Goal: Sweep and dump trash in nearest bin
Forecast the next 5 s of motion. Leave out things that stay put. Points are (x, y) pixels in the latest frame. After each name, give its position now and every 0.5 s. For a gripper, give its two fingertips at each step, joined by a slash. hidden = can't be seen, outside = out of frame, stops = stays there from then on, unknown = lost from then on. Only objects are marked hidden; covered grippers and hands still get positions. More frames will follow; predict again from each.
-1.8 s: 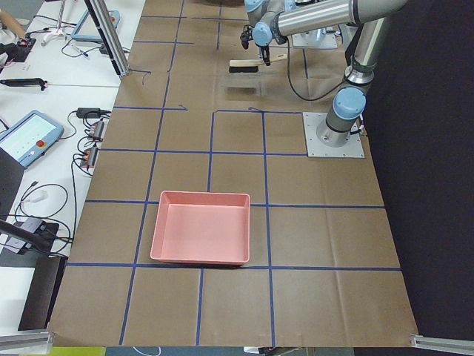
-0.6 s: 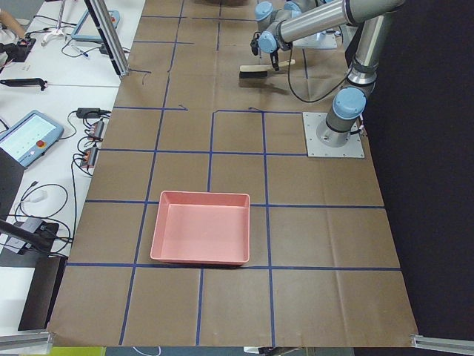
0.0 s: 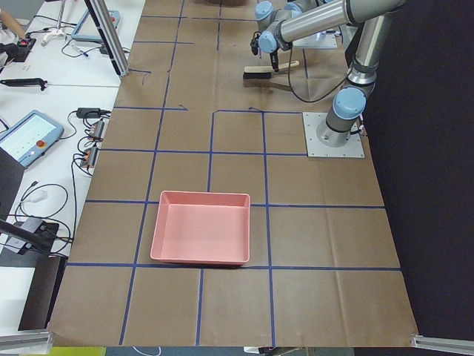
robot's left gripper: (276, 73)/(276, 66) (259, 55)/(259, 44) (232, 46)/(234, 31) (226, 46)/(227, 32) (232, 45)/(232, 30) (233, 47)/(233, 32) (233, 49)/(233, 34) stops

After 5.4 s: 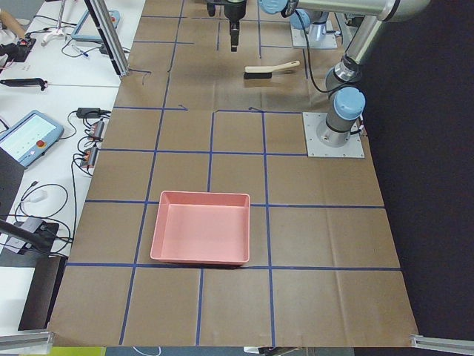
beige dustpan: hidden hidden hidden hidden (194, 9) (192, 23) (190, 46) (189, 57) (188, 61) (188, 65) (188, 67)
robot's right gripper: outside outside outside outside outside (218, 18)/(217, 15) (214, 43)/(213, 40) (211, 65)/(211, 61) stops

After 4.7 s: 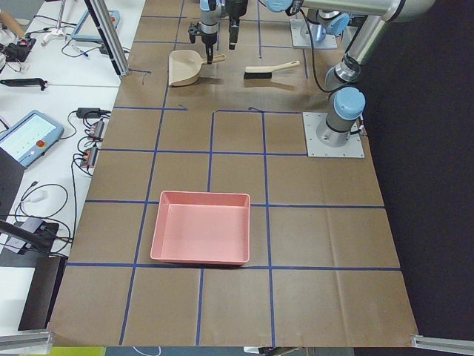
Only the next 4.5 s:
robot's right gripper: (210, 68)/(210, 64) (210, 67)/(210, 62) (207, 62)/(206, 55) (203, 42)/(200, 31) (208, 7)/outside outside outside outside stops

